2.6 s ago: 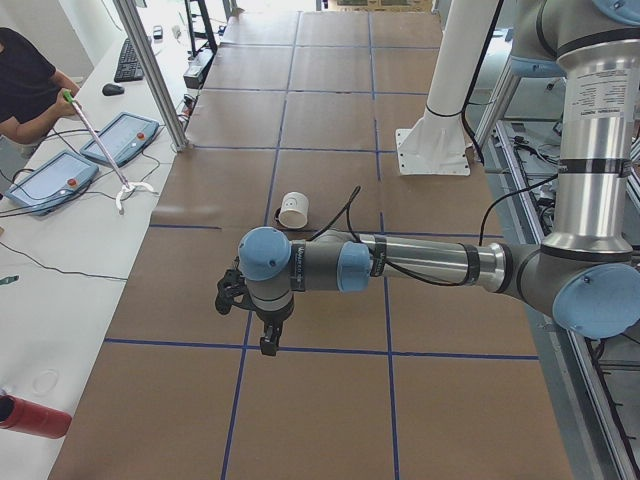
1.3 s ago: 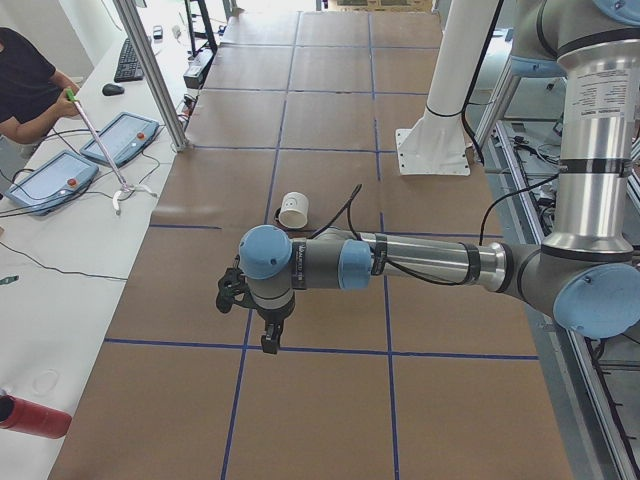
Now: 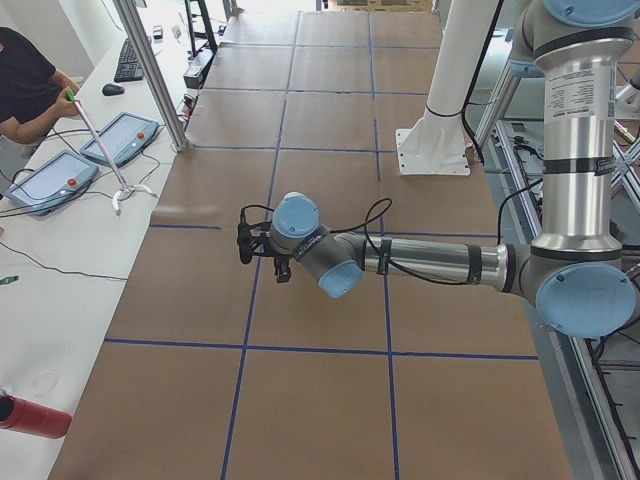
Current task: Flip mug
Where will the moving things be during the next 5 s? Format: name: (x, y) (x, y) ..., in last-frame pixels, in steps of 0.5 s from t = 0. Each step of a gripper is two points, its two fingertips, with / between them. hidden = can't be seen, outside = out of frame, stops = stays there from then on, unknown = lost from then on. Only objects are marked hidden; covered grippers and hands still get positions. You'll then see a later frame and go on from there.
robot's left gripper: (278, 274)/(275, 241) (283, 254)/(276, 225) (279, 232)/(274, 204) (275, 222)/(273, 195) (277, 225)/(277, 198) (284, 216)/(282, 190) (288, 211)/(284, 186) (290, 216)/(286, 191) (292, 215)/(287, 191) (292, 213)/(288, 191) (290, 202)/(289, 198)

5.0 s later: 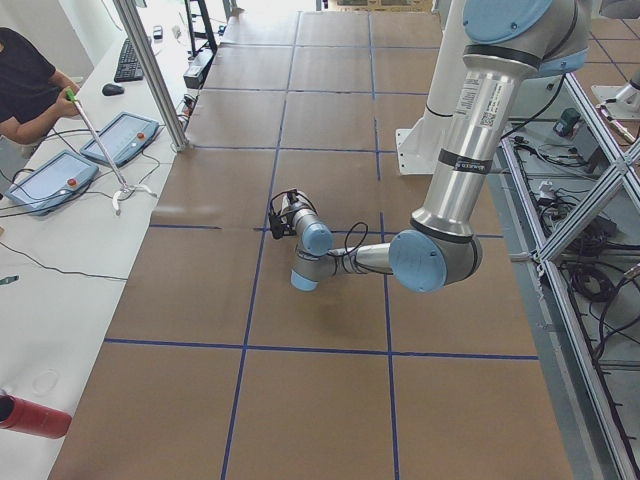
white mug with black handle: (293, 210) (292, 199) (287, 171) (289, 154) (295, 147) (302, 141) (305, 141) stops
robot's left gripper: (290, 202)/(289, 198) (291, 190)/(290, 188) (285, 166)/(285, 164) (275, 136)/(275, 135) (287, 127)/(287, 126) (297, 133)/(297, 132) (302, 139)/(302, 138) (303, 138)/(303, 137) (302, 136)/(301, 135) (303, 136)/(302, 133) (304, 131)/(300, 118)

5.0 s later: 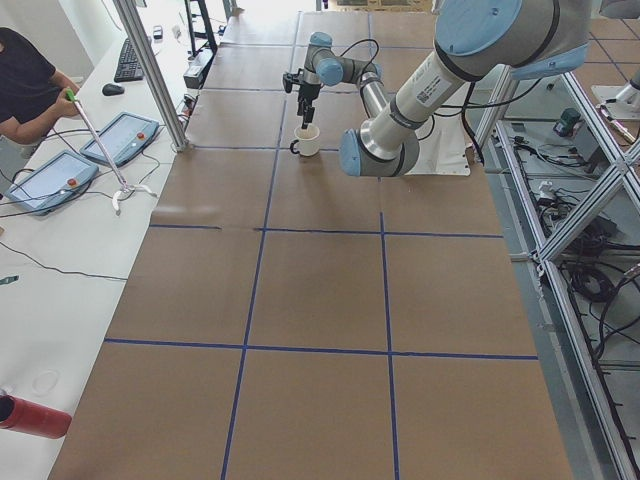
robot's left gripper: (303, 130)/(299, 117) (291, 114)/(289, 101) (273, 135)/(275, 119) (264, 176)/(271, 157) (264, 235)/(275, 210) (290, 318)/(300, 285) (298, 344)/(304, 306) (282, 351)/(290, 312) (283, 357)/(291, 318) stops

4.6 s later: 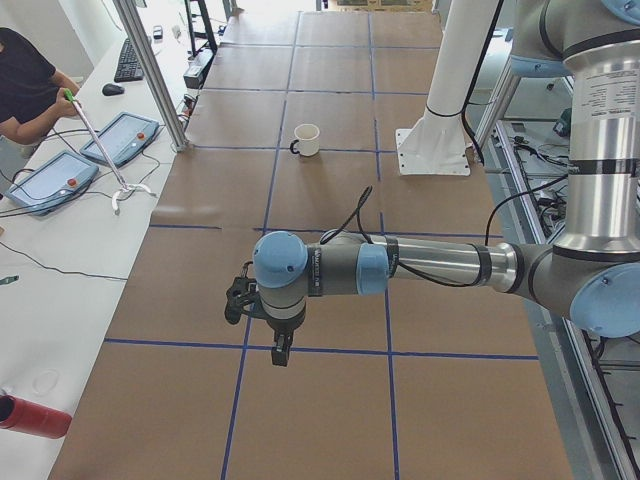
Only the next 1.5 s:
robot's left gripper: (284, 357)/(292, 318) (280, 359)/(289, 320) (277, 367)/(287, 328) (270, 365)/(280, 327)

